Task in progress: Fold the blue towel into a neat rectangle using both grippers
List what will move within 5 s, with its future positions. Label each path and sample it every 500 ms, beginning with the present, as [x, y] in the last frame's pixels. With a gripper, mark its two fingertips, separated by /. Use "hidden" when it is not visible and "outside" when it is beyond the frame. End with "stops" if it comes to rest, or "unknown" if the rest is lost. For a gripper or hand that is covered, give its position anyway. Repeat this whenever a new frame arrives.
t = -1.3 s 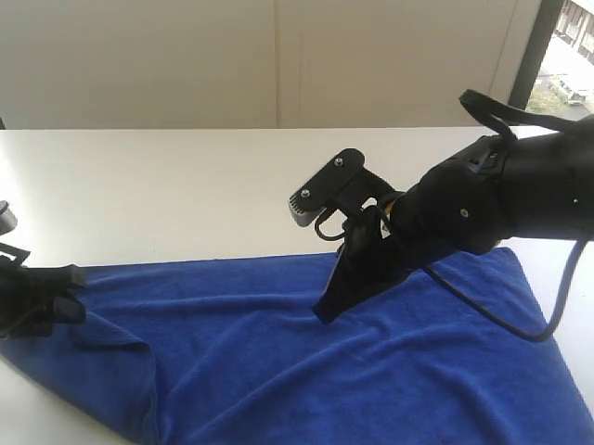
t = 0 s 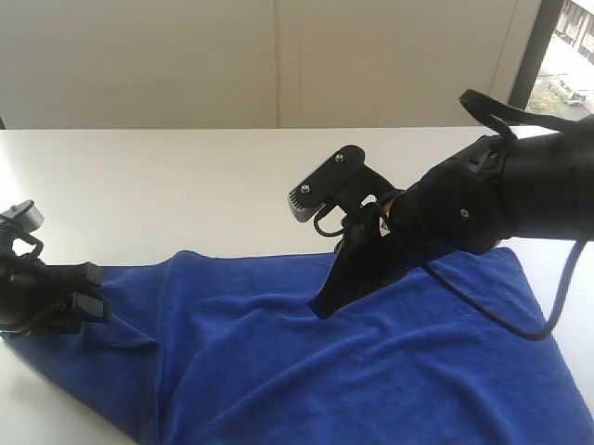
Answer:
blue towel: [321, 350] [315, 350] [309, 350] [303, 351] [299, 353] stops
robot's left gripper: [78, 329]/[113, 311] [100, 326]/[112, 319] [89, 321]/[94, 318] outside outside outside outside [25, 279]/[29, 279] [74, 278]/[77, 277] [84, 280]/[87, 279] [84, 280]/[87, 279]
robot's right gripper: [340, 269]/[340, 269] [340, 269]/[340, 269] [340, 269]/[340, 269] [335, 262]/[335, 261] [334, 262]/[334, 262] [335, 264]/[335, 264] [336, 265]/[336, 265] [403, 299]/[403, 299] [536, 384]/[536, 384] [539, 384]/[539, 383] [529, 343]/[529, 343]

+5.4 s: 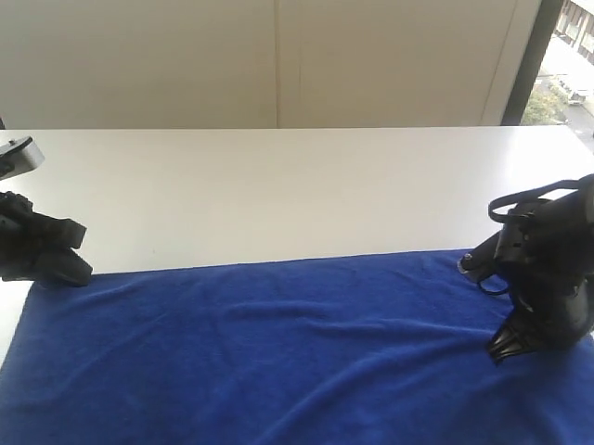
blue towel: [308, 353] [312, 353] [314, 353] [318, 352] [329, 350] [333, 349] [337, 348] stops
robot's left gripper: [84, 278]/[87, 277] [84, 278]/[87, 277] [96, 276]/[99, 275] [88, 282]/[91, 282] [88, 280]/[90, 280] [142, 261]/[145, 261] [135, 257]/[138, 257] [142, 203]/[145, 203] [81, 326]/[84, 326] [64, 405]/[68, 406] [54, 431]/[57, 432]
robot's right gripper: [564, 346]/[564, 346] [570, 328]/[570, 328] [537, 242]/[537, 242] [542, 268]/[542, 268] [565, 260]/[566, 260] [589, 264]/[589, 264] [588, 264]/[588, 264] outside outside outside outside

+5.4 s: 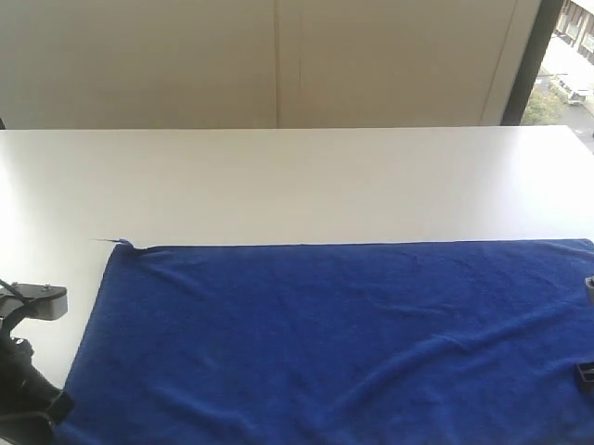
robot's left gripper: [42, 442]/[45, 443] [87, 382]/[90, 382] [80, 428]/[83, 429] outside [53, 405]/[56, 405] [6, 230]/[10, 231] outside outside stops

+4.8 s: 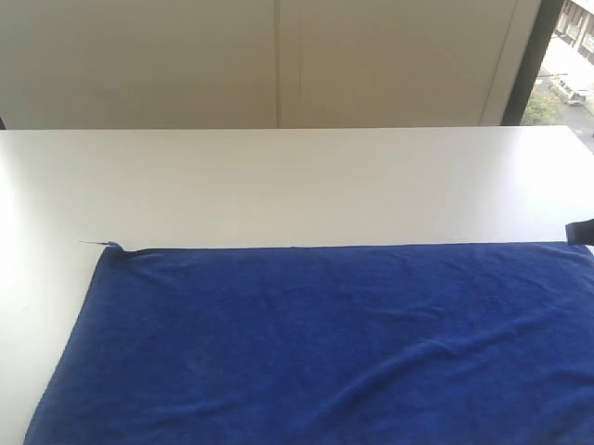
blue towel: [329, 349] [329, 349] [329, 349] [330, 349] [330, 349] [331, 349] [343, 349] [349, 349] [331, 350] [269, 349] [252, 349]
robot's right gripper: outside outside outside outside outside outside outside outside [462, 282]/[464, 281] [259, 256]/[260, 255] [144, 275]/[146, 275]

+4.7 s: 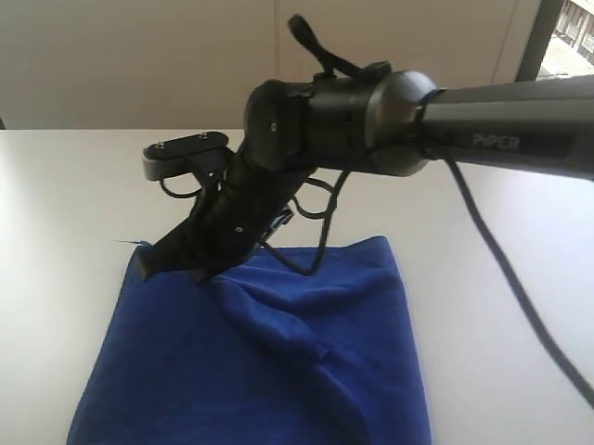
blue towel: [256, 349] [250, 349] [245, 349] stops
robot's left gripper: outside outside outside outside outside [15, 276]/[19, 277] [71, 283]/[74, 284] [78, 284]/[81, 284] stops
robot's right gripper: [191, 276]/[192, 276] [136, 275]/[138, 274] [133, 273]/[183, 244] [240, 294]/[278, 257] [217, 338]/[258, 304] [207, 349]/[251, 318] [167, 398]/[207, 371] [189, 365]/[226, 335] [166, 358]/[209, 337] [155, 417]/[195, 383] outside/[193, 406]

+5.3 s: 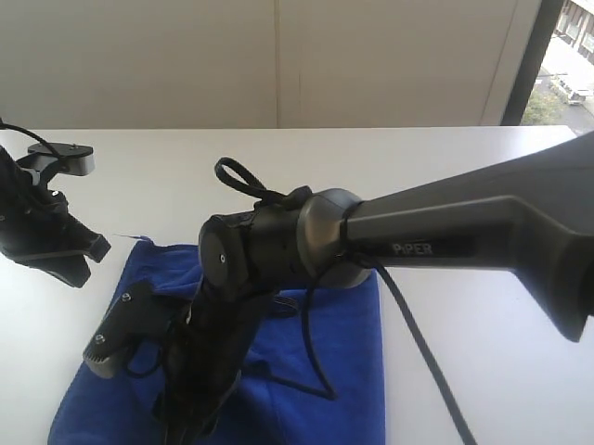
robot's left gripper: [80, 279]/[83, 280] [80, 279]/[84, 279] [80, 279]/[84, 279] [81, 278]/[84, 278] [81, 278]/[84, 278] [80, 279]/[84, 279] [80, 279]/[84, 279] [77, 273]/[92, 277] [93, 280]/[104, 306] [133, 255]/[124, 292] [133, 269]/[123, 306]
robot's right gripper: outside/[186, 401] [139, 442]/[155, 391] outside/[160, 403] [150, 432]/[155, 416] [174, 405]/[175, 403] [177, 412]/[178, 410] [176, 416]/[179, 406] [202, 384]/[202, 382] [264, 317]/[265, 315] [278, 311]/[278, 310] [276, 310]/[276, 309]

